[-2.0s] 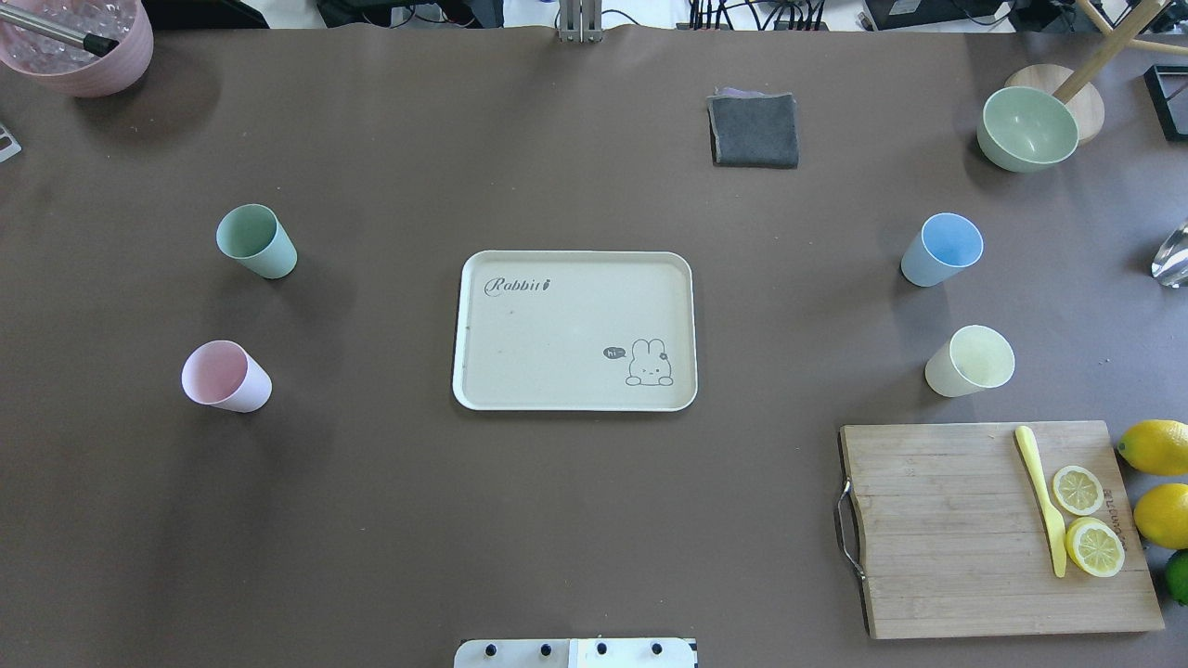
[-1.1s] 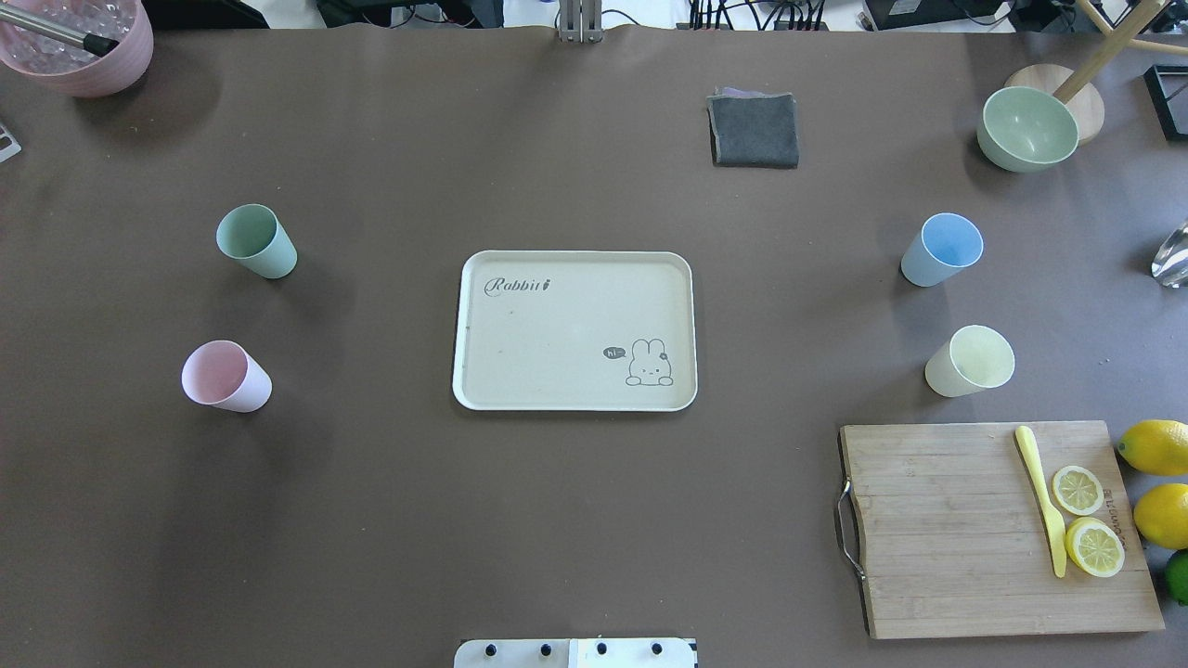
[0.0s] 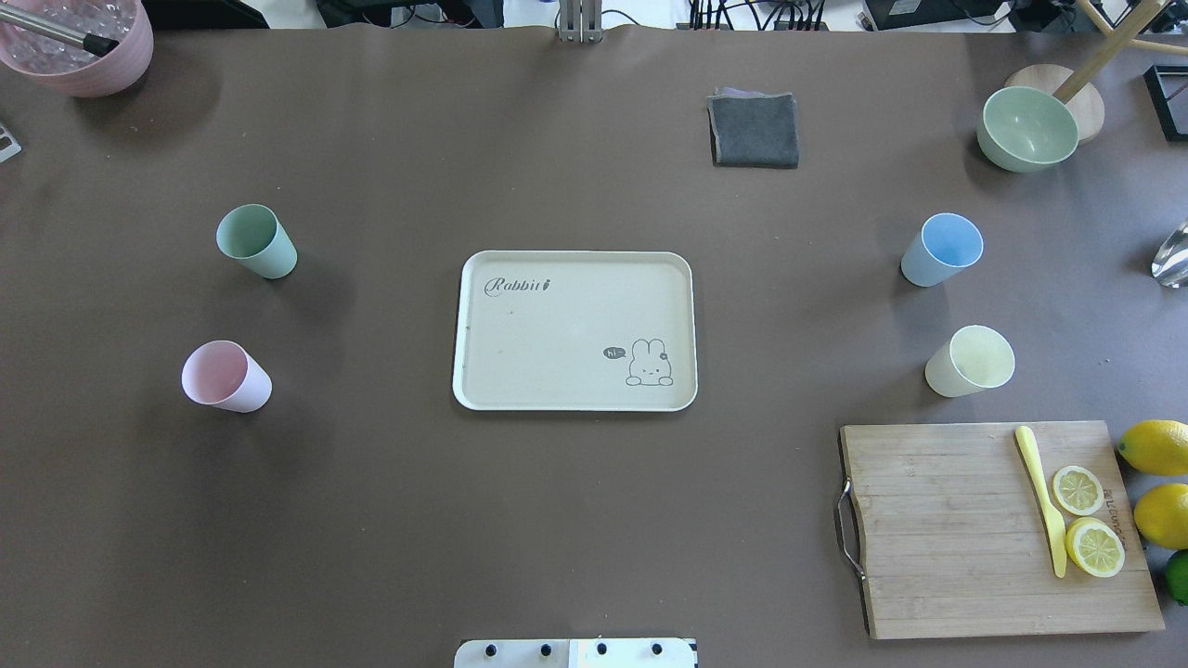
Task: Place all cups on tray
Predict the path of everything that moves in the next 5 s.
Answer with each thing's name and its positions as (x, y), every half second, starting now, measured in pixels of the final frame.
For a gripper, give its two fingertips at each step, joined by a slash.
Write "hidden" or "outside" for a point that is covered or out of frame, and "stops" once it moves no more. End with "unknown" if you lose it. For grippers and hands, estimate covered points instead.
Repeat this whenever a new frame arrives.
pink cup: (226, 377) (226, 377) (226, 377) (226, 377) (222, 377) (252, 363) (359, 345) (461, 355) (486, 360) stops
robot's left gripper: outside outside/(12, 216) (83, 289)/(146, 294) (152, 348)/(211, 357) (181, 372)/(213, 379) (214, 367)/(218, 368) (341, 341)/(345, 341) (446, 360)/(450, 360) (460, 360)/(463, 360) (455, 354)/(474, 354) (356, 273)/(424, 279)
robot's right gripper: outside outside (1156, 267)/outside (1147, 271)/outside (1147, 271)/outside (1148, 272)/outside (1148, 272)/outside (1145, 272)/outside (1143, 272)/outside (1138, 267)/outside (1060, 201)/(1135, 203)

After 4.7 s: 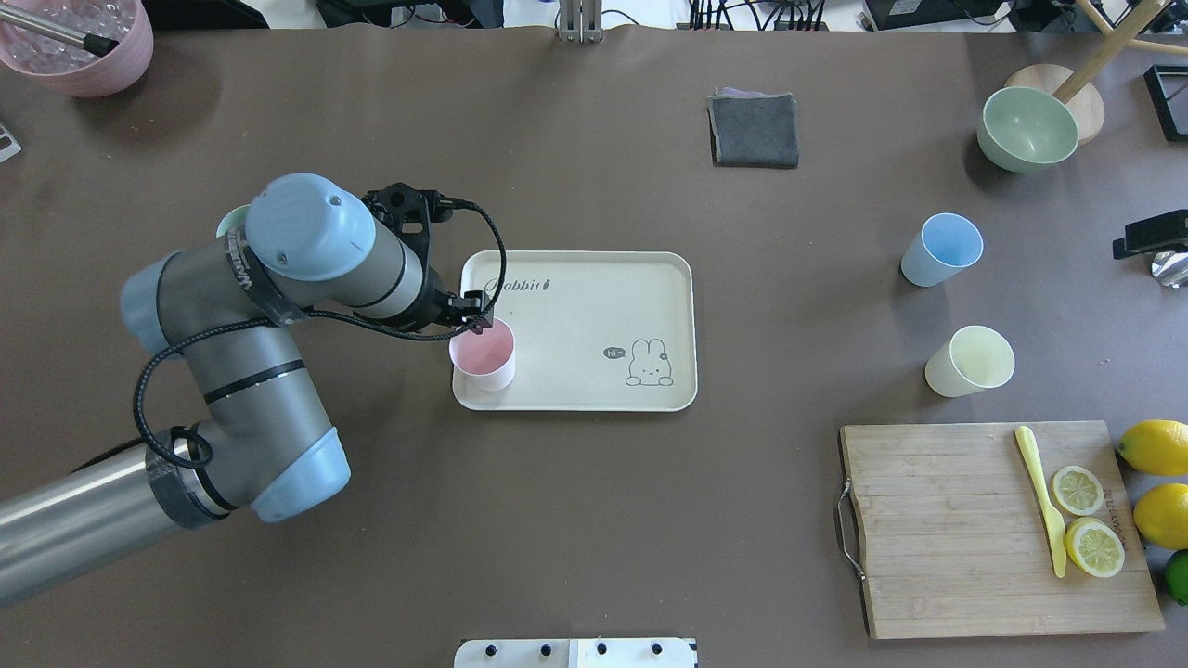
blue cup: (941, 249) (941, 249) (936, 247) (930, 245) (924, 243) (815, 252) (706, 260) (648, 274) stops
robot's left gripper: (424, 324)/(475, 326) (294, 252)/(361, 261) (241, 238)/(309, 250) (236, 231)/(304, 244) (235, 230)/(303, 242) (225, 221)/(293, 233) (215, 215)/(285, 226) (214, 215)/(283, 226) (196, 201)/(265, 214) (181, 199)/(247, 216) (198, 213)/(259, 231)
robot's right gripper: (1119, 247)/outside (1017, 181)/(1090, 182) (955, 209)/(1019, 207) (953, 242)/(996, 239) (951, 241)/(953, 241) (823, 239)/(825, 239) (704, 261)/(706, 262) (664, 268)/(681, 273) (657, 237)/(726, 258) (797, 218)/(881, 234) (896, 228)/(983, 234)

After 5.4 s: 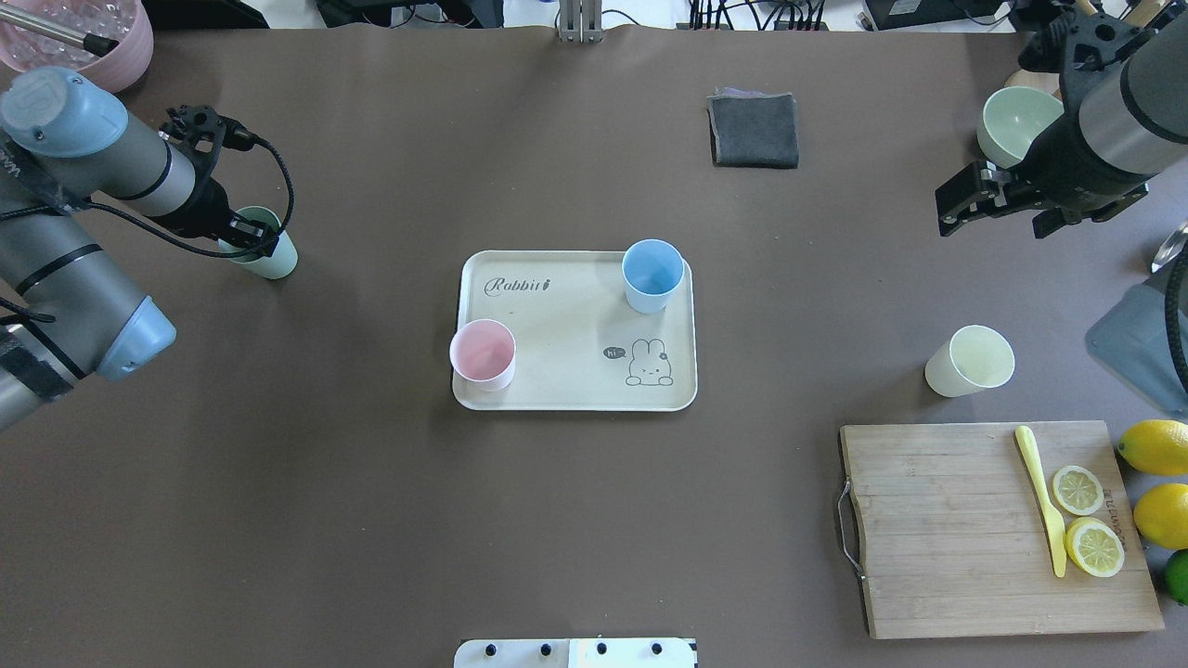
green cup: (258, 241) (318, 236) (423, 253) (483, 264) (499, 265) stops
pale yellow cup: (969, 360) (969, 360) (969, 360) (969, 360) (969, 360) (969, 360) (969, 360) (969, 360) (935, 351) (877, 334) (788, 327)
robot's left gripper: (238, 242)/(275, 255) (291, 229)/(294, 231) (398, 247)/(401, 247) (463, 254)/(466, 255) (468, 253)/(488, 254) (377, 185)/(444, 189) (328, 164)/(396, 171) (324, 163)/(392, 170) (323, 164)/(391, 171) (322, 165)/(390, 172) (297, 162)/(365, 172)
robot's right gripper: (945, 229)/(1033, 230) (1015, 246)/(1099, 243) (1105, 261)/(1186, 252) (1136, 271)/outside (1141, 280)/outside (1102, 276)/(1179, 278) (1023, 316)/(1096, 320) (971, 350)/(1041, 352) (957, 360)/(1016, 359) (953, 352)/(958, 353) (808, 331)/(810, 331)

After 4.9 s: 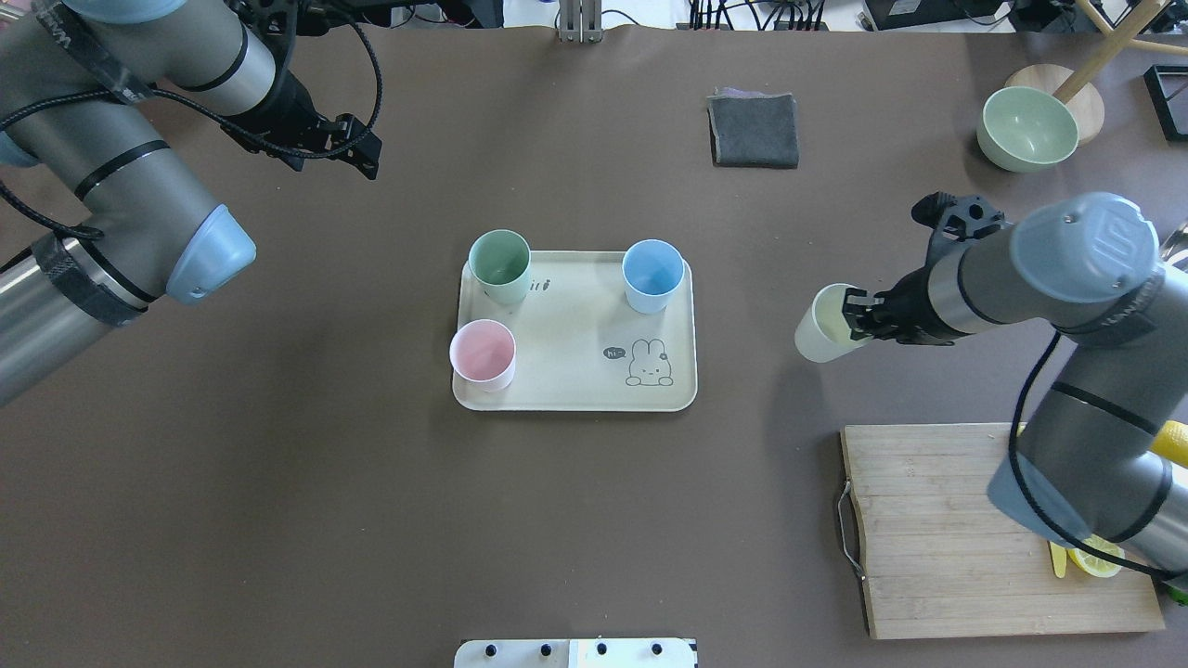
pale yellow cup: (835, 323) (683, 337) (634, 346) stops
robot's left gripper: (306, 164)/(373, 172) (289, 163)/(356, 174) (288, 164)/(355, 174) (287, 164)/(354, 174) (204, 145)/(272, 159) outside/(1, 120) outside outside outside outside outside
robot's right gripper: (856, 332)/(859, 332) (702, 353)/(705, 354) (657, 348)/(660, 349) (658, 294)/(705, 311) (798, 211)/(878, 230) (1071, 183)/(1158, 178) outside outside outside outside outside

